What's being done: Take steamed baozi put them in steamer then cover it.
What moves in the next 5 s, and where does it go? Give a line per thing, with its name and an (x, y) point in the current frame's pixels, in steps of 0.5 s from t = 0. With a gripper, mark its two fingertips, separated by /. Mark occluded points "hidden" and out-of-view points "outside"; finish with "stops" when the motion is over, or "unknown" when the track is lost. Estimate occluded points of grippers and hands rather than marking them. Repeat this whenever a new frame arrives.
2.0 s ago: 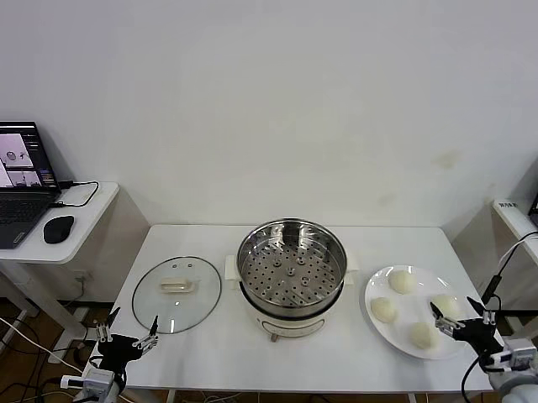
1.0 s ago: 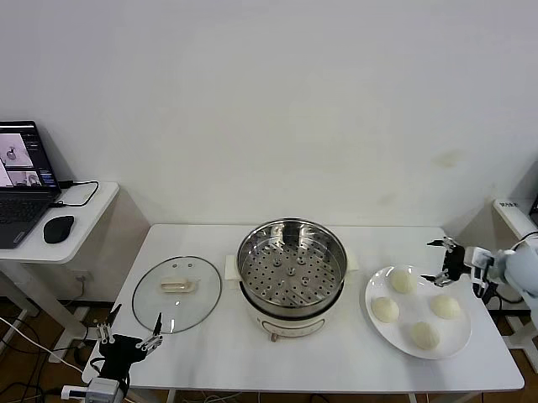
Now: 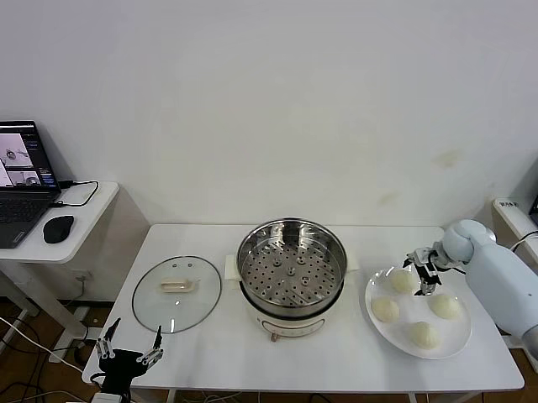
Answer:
white baozi: (403, 281) (403, 281) (400, 271) (393, 248) (380, 229) (345, 230) (309, 230) (286, 233) (285, 239) (287, 242) (288, 243)
robot's left gripper: (120, 318)/(160, 325) (120, 320)/(160, 328) (123, 320)/(163, 328) (127, 318)/(166, 326) (121, 317)/(160, 324) (117, 320)/(157, 326) (118, 325)/(157, 332) (120, 330)/(159, 337) (124, 332)/(163, 338) (126, 331)/(164, 338) (126, 327)/(164, 334)
robot's right gripper: (405, 269)/(415, 295) (402, 271)/(410, 293) (405, 269)/(412, 289) (406, 251)/(411, 270) (371, 209)/(377, 229) (309, 196)/(324, 214) (280, 219)/(302, 229) (276, 231)/(298, 237) (277, 237)/(298, 243) (276, 236)/(304, 245) (279, 216)/(306, 232)

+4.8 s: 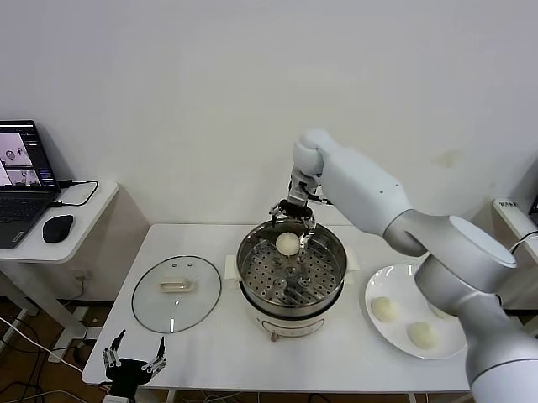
white baozi: (384, 309) (384, 309) (384, 309) (384, 309) (384, 309) (384, 309) (386, 306) (390, 300) (383, 275) (352, 230) (294, 230)
robot's left gripper: (125, 329)/(163, 336) (129, 325)/(167, 333) (135, 325)/(173, 333) (134, 329)/(172, 337) (132, 328)/(170, 337) (133, 331)/(170, 339) (134, 332)/(171, 340) (135, 333)/(172, 340) (135, 328)/(173, 336) (132, 323)/(170, 331) (126, 317)/(166, 324)
robot's right gripper: (276, 227)/(304, 239) (302, 198)/(323, 223) (375, 210)/(385, 240) (400, 256)/(409, 286) (394, 285)/(401, 314) (385, 295)/(392, 324) (382, 298)/(389, 326) (387, 301)/(391, 319) (392, 270)/(396, 289) (349, 217)/(354, 236) (291, 226)/(297, 244)

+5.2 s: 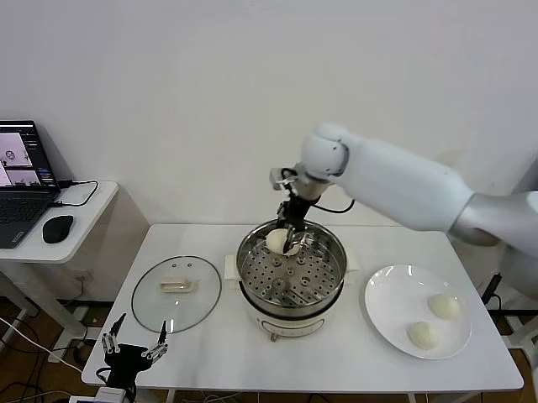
white baozi: (278, 241) (261, 260) (259, 270) stops
robot's left gripper: (126, 313)/(165, 320) (127, 310)/(167, 317) (129, 307)/(169, 315) (132, 308)/(171, 315) (134, 311)/(173, 319) (139, 317)/(178, 325) (140, 325)/(178, 333) (144, 326)/(181, 335) (144, 327)/(182, 336) stops
robot's right gripper: (278, 236)/(284, 254) (263, 255)/(268, 272) (258, 259)/(266, 284) (264, 243)/(274, 270) (335, 228)/(346, 258) (398, 271)/(410, 303) (417, 305)/(430, 338) (427, 321)/(439, 353) (427, 323)/(438, 355) (422, 320)/(433, 352) (423, 325)/(430, 346)

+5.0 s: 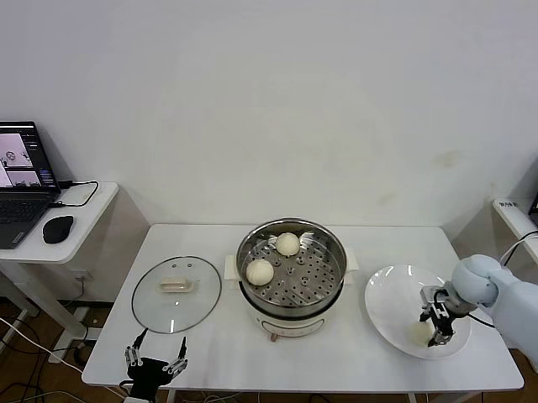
white baozi: (423, 333) (420, 297) (363, 233) (306, 225) (288, 251) (288, 273) (288, 291) stops
robot's left gripper: (148, 328)/(185, 337) (149, 323)/(186, 332) (141, 317)/(179, 325) (137, 318)/(175, 324) (135, 320)/(174, 326) (135, 319)/(174, 325) (137, 320)/(175, 326) (138, 321)/(176, 327) (141, 318)/(179, 325) (147, 315)/(185, 323) (144, 319)/(182, 327)
robot's right gripper: (423, 325)/(430, 346) (419, 289)/(424, 309) (360, 219)/(367, 238) (298, 218)/(315, 233) (276, 250)/(298, 256) (275, 275)/(297, 277) (278, 292)/(300, 293) (275, 297)/(304, 298) (278, 267)/(312, 277) (336, 222)/(358, 253) (413, 241)/(423, 272)

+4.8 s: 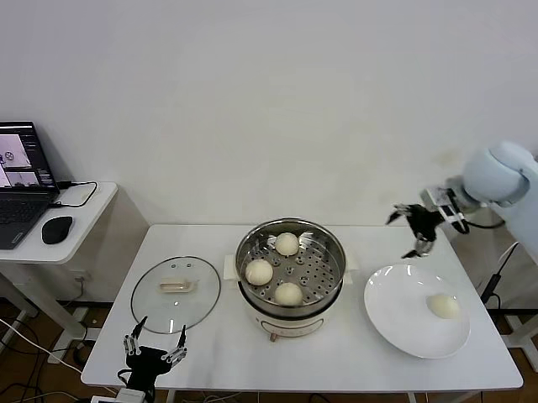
white baozi: (445, 306) (445, 306) (445, 306) (445, 306) (445, 306) (444, 304) (429, 287) (392, 253) (350, 230) (313, 234) (307, 249)
robot's left gripper: (147, 317)/(185, 325) (142, 322)/(180, 331) (143, 326)/(180, 334) (142, 328)/(180, 336) (143, 329)/(180, 337) (146, 330)/(183, 338) (147, 326)/(184, 335) (144, 320)/(181, 330) (137, 310)/(175, 320) (134, 304)/(172, 313) (135, 304)/(174, 312)
robot's right gripper: (390, 226)/(403, 258) (435, 263)/(444, 293) (439, 286)/(448, 315) (441, 294)/(450, 323) (440, 292)/(449, 320) (443, 297)/(449, 317) (446, 286)/(450, 302) (411, 244)/(415, 260) (349, 220)/(353, 235) (309, 230)/(314, 245) (308, 250)/(313, 265)

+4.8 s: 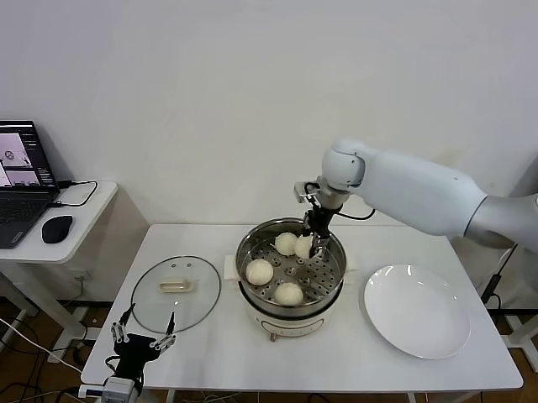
white baozi: (306, 246) (308, 252) (311, 259) (314, 265) stops
robot's left gripper: (135, 303)/(173, 312) (135, 304)/(174, 312) (137, 304)/(175, 312) (141, 304)/(179, 311) (144, 308)/(182, 313) (137, 304)/(176, 309) (144, 294)/(180, 306) (153, 285)/(172, 304) (151, 280)/(162, 300) (155, 274)/(164, 294) (164, 269)/(172, 289)
robot's right gripper: (307, 243)/(312, 257) (309, 257)/(315, 271) (312, 257)/(321, 278) (317, 232)/(325, 261) (354, 176)/(343, 207) (415, 176)/(385, 194) (457, 239)/(423, 237) (470, 268)/(436, 260) (474, 282)/(439, 273) (476, 286)/(440, 276) (476, 291)/(441, 280)

